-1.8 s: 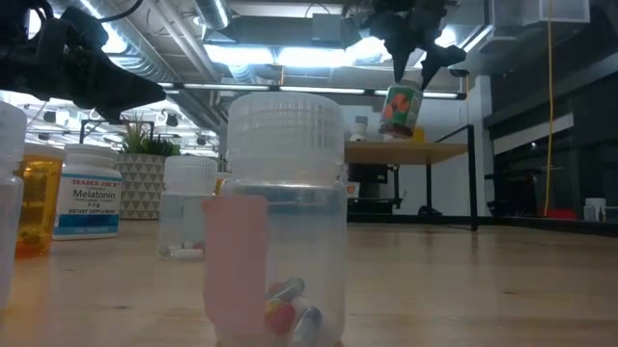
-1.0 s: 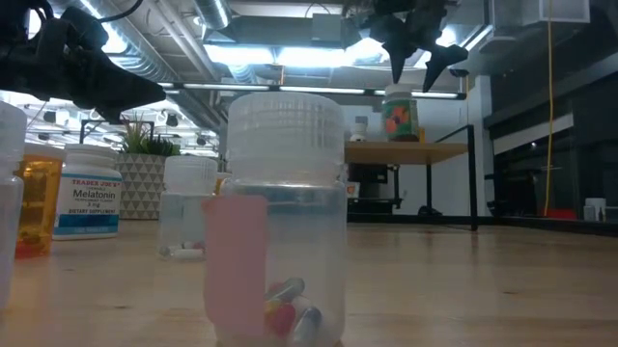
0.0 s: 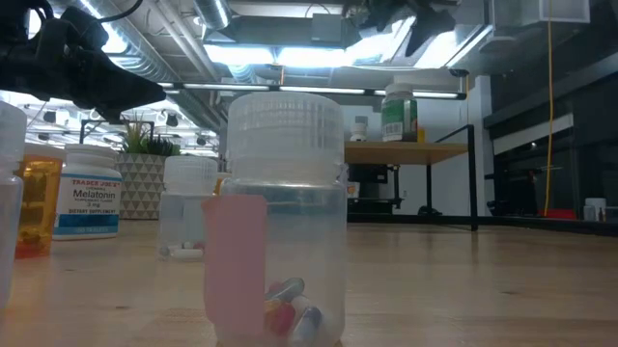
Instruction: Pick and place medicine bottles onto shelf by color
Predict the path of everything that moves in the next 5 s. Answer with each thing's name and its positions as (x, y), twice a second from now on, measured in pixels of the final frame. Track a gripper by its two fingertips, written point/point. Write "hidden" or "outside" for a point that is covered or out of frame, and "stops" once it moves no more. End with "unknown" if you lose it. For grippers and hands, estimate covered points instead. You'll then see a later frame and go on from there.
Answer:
small amber pill bottle: (227, 200) (227, 200) (227, 200) (227, 200) (227, 200) (227, 200) (227, 200) (227, 200) (227, 200) hidden (282, 96)
robot's right gripper: (380, 31)/(408, 56) outside/(362, 13) outside/(258, 25) (198, 129)/(229, 146) (200, 153)/(233, 160) (199, 158)/(234, 165) (199, 158)/(234, 165) (201, 170)/(231, 173) (197, 187)/(226, 185) (206, 195)/(224, 194) (261, 103)/(275, 106)

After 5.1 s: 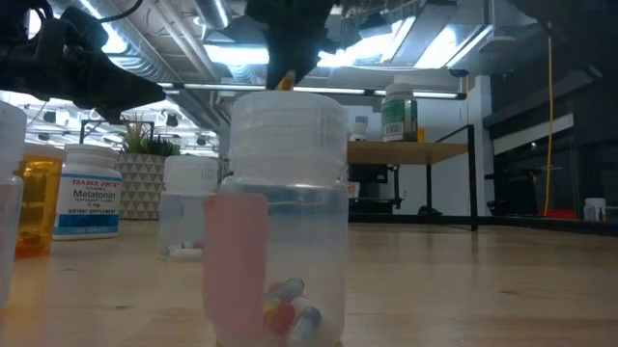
robot's left gripper: (163, 96)/(160, 92) (163, 97)/(160, 93) (163, 97)/(160, 93) (163, 97)/(160, 93) (163, 97)/(160, 93) (144, 74)/(139, 66) (133, 92)/(118, 65) (121, 112)/(92, 93) (110, 146)/(78, 134) (107, 152)/(70, 135) (106, 157)/(67, 140)
robot's right gripper: (271, 87)/(285, 90) (303, 93)/(315, 96) (317, 124)/(329, 127) (313, 116)/(328, 122) (302, 27)/(313, 47) (361, 6)/(364, 26) outside outside stops

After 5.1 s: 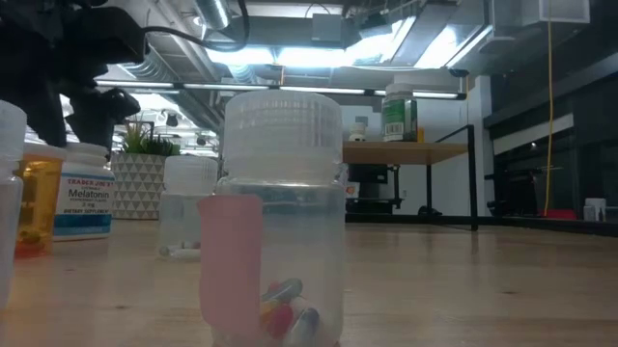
white melatonin bottle: (79, 192) (94, 192) hidden hidden (310, 208) (310, 208) (310, 208) (333, 212) (390, 222) (425, 227) (404, 223)
robot's left gripper: (105, 160)/(66, 145) (109, 171)/(81, 163) (152, 124)/(139, 117) (166, 89)/(158, 79) (173, 79)/(166, 70) (161, 88)/(155, 83) (163, 90)/(161, 86) (165, 89)/(163, 85) stops
robot's right gripper: outside outside outside outside outside (314, 94)/(314, 101) (292, 191)/(306, 188) (335, 222)/(337, 211) (432, 223)/(396, 210) (439, 172)/(381, 153) (435, 224)/(376, 202)

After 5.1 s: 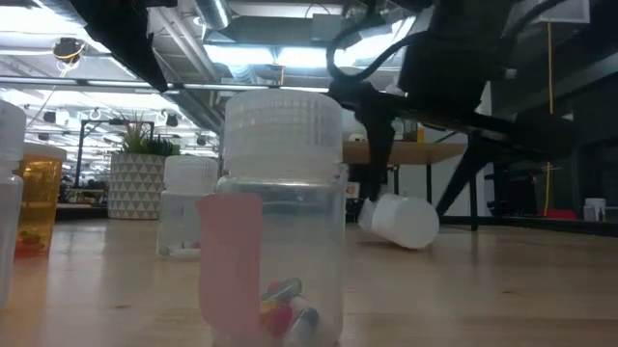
white melatonin bottle: (399, 222) (425, 226) (422, 225) (420, 225) (380, 129) (362, 92) (344, 109) hidden hidden hidden hidden
robot's right gripper: (439, 229)/(379, 208) (414, 228)/(402, 221) (400, 250)/(399, 241) (393, 250)/(394, 241) (323, 127)/(340, 123) (337, 85)/(363, 85) (333, 97)/(357, 101) (290, 103)/(312, 109) (287, 105)/(308, 112) (286, 106)/(307, 112) (281, 106)/(302, 112)

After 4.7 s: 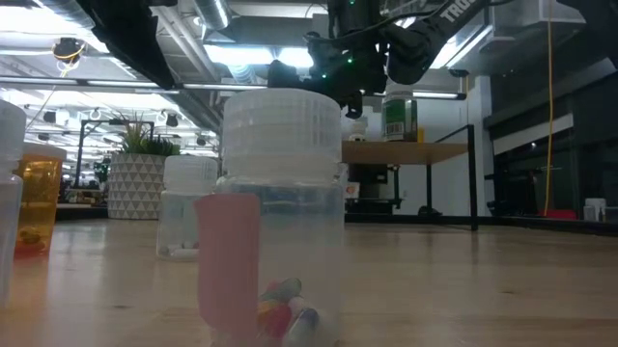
robot's left gripper: (173, 85)/(175, 83) (173, 85)/(175, 83) (173, 85)/(175, 83) (172, 86)/(174, 84) (172, 86)/(174, 83) (156, 79)/(156, 75) stops
robot's right gripper: (282, 106)/(304, 112) (279, 105)/(301, 113) (276, 95)/(303, 103) (278, 33)/(306, 45) (272, 49)/(292, 57) (295, 77)/(306, 84) (289, 115)/(296, 117) (295, 124)/(303, 124) (294, 120)/(303, 121) (293, 121)/(301, 123) (291, 111)/(300, 111)

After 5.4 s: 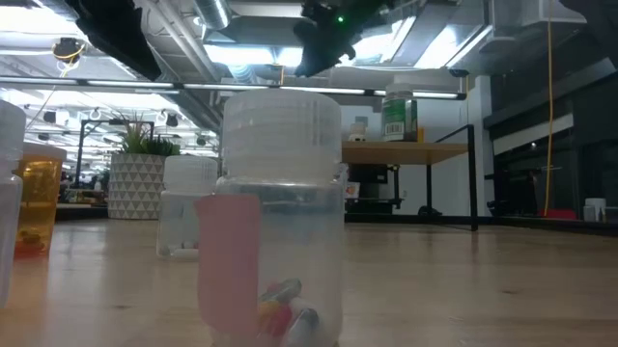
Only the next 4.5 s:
robot's left gripper: (160, 75)/(162, 72) (205, 66)/(210, 62) (267, 78)/(269, 74) (278, 107)/(278, 108) (287, 137)/(288, 139) (287, 141)/(287, 143) (278, 122)/(277, 124) (272, 98)/(273, 101) (276, 109)/(278, 107) (280, 122)/(281, 118)
robot's right gripper: (297, 75)/(306, 76) (328, 102)/(336, 103) (356, 55)/(367, 58) (373, 53)/(381, 53) (384, 62)/(391, 60) stops

